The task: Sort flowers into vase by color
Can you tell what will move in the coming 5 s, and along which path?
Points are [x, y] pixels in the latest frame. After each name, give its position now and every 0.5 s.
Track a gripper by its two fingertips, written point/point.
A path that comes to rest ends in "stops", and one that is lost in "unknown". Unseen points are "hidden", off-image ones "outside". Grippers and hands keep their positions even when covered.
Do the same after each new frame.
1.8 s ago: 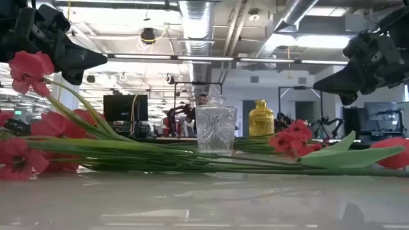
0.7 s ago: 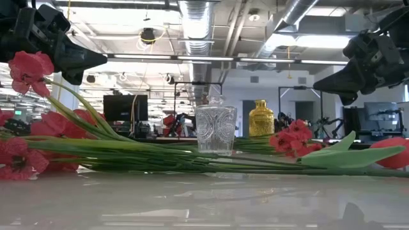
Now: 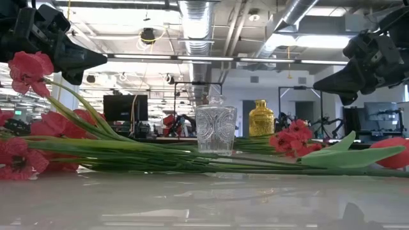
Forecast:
purple flower bunch: hidden hidden hidden hidden hidden hidden hidden hidden hidden [262, 27] [262, 35]
robot's left gripper: [105, 62]/[105, 62] [105, 62]/[105, 62] [110, 50]/[110, 50] [115, 55]/[115, 55] [117, 67]/[117, 67] [115, 77]/[113, 76] [112, 91]/[107, 89] [116, 89]/[114, 88] [115, 94]/[114, 94] stops
robot's right gripper: [315, 87]/[314, 89] [315, 88]/[314, 89] [311, 74]/[311, 75] [301, 40]/[300, 42] [287, 79]/[288, 80] [314, 118]/[324, 118] [327, 147]/[338, 144] [328, 152]/[332, 152] [297, 104]/[298, 104] [259, 46]/[260, 47] [258, 55]/[258, 55]

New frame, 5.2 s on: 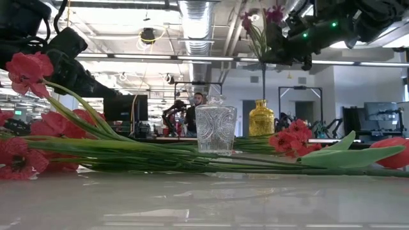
purple flower bunch: [262, 38] [262, 42] [254, 66] stops
purple flower bunch: hidden hidden hidden hidden hidden hidden hidden hidden [40, 75] [72, 22] [113, 15]
long-stemmed red flower bunch: [105, 139] [105, 139] [105, 139] [105, 139] [105, 139] [105, 139] [105, 139] [121, 140] [160, 142] [183, 143] [183, 143]
robot's left gripper: [115, 95]/[114, 94] [115, 95]/[114, 94] [115, 95]/[114, 94] [114, 95]/[112, 93] [84, 77]/[72, 69] [31, 77]/[7, 72] outside outside [41, 100]/[41, 100] outside outside
robot's right gripper: [261, 60]/[262, 61] [259, 64]/[262, 66] [264, 76]/[273, 80] [287, 55]/[293, 67] [273, 10]/[275, 41] outside/[241, 9] outside outside outside outside outside

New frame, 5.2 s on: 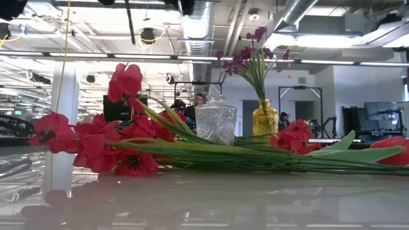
purple flower bunch: [129, 13] hidden hidden [276, 16] [281, 24] [273, 34] [266, 49] [267, 60] stops
robot's left gripper: outside outside outside [130, 52]/[124, 45] [134, 71]/[128, 68] [135, 70]/[129, 66] [135, 70]/[129, 66] [135, 70]/[128, 66] [134, 72]/[126, 67] [131, 77]/[123, 72] [132, 77]/[126, 77]
robot's right gripper: outside outside outside [267, 32]/[268, 33] [269, 53]/[270, 54] [264, 69]/[265, 70] [258, 78]/[260, 80] [258, 82]/[266, 86] [277, 79]/[283, 86] [307, 65]/[309, 80] [334, 68]/[332, 86]

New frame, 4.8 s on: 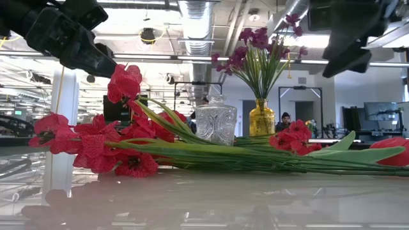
dark pink tulip: hidden hidden hidden hidden hidden hidden hidden hidden [268, 10] [258, 24] [256, 33]
robot's left gripper: [131, 78]/[123, 74] [140, 91]/[140, 92] [146, 91]/[146, 89] [147, 89]/[146, 88] [147, 90]/[146, 89] [147, 90]/[146, 88] [153, 80]/[153, 75] [156, 73]/[156, 64] [156, 73]/[156, 66] [153, 86]/[152, 80] [152, 89]/[152, 84]
robot's right gripper: [325, 57]/[325, 75] [343, 69]/[339, 90] outside outside outside outside outside outside [264, 13]/[264, 13] [255, 36]/[255, 36] [256, 49]/[256, 49]

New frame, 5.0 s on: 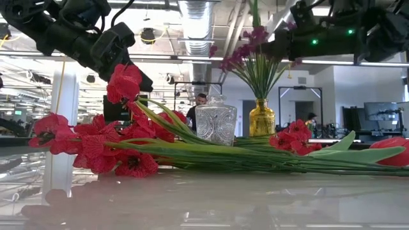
dark pink tulip: [256, 33] [256, 48] [257, 60] [254, 61] stops
dark pink tulip: hidden hidden hidden hidden hidden hidden hidden [93, 80] [77, 55] [61, 41] [61, 38]
robot's left gripper: [152, 89]/[152, 84] [151, 91]/[151, 86] [147, 97]/[148, 92] [141, 106]/[145, 104] [145, 136]/[146, 137] [144, 147]/[144, 147] [136, 147]/[136, 147] [142, 89]/[142, 89] [112, 62]/[112, 62] [107, 58]/[107, 58] [106, 57]/[106, 57]
robot's right gripper: [256, 49]/[256, 49] [255, 59]/[258, 60] [257, 67]/[266, 72] [281, 67]/[284, 81] [289, 57]/[285, 77] [308, 48]/[298, 72] [338, 18]/[320, 54] outside outside/[192, 4] [130, 33]/[144, 30] [131, 62]/[144, 56]

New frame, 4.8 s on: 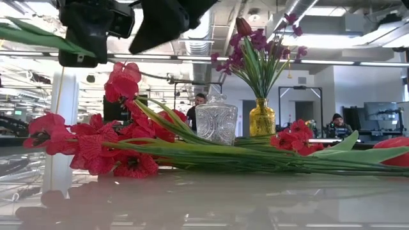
dark pink tulip: [54, 42] [71, 31] [88, 20] [105, 10] [225, 7] [256, 11] [269, 11] [290, 11] [305, 23] [299, 46] [278, 51]
robot's left gripper: [104, 59]/[104, 59] [108, 57]/[108, 57] [115, 56]/[115, 56] [131, 38]/[130, 32] [145, 32]/[141, 26] [143, 48]/[138, 42] [150, 44]/[146, 39] [164, 56]/[159, 51] [164, 52]/[159, 48] [168, 51]/[164, 47] [169, 51]/[165, 46]
robot's right gripper: [133, 48]/[146, 43] [134, 69]/[144, 63] [141, 71]/[141, 71] [139, 34]/[139, 34] outside [249, 22]/[249, 22] [255, 36]/[255, 36] outside [304, 26]/[304, 26] [282, 67]/[282, 67] [264, 59]/[264, 60]

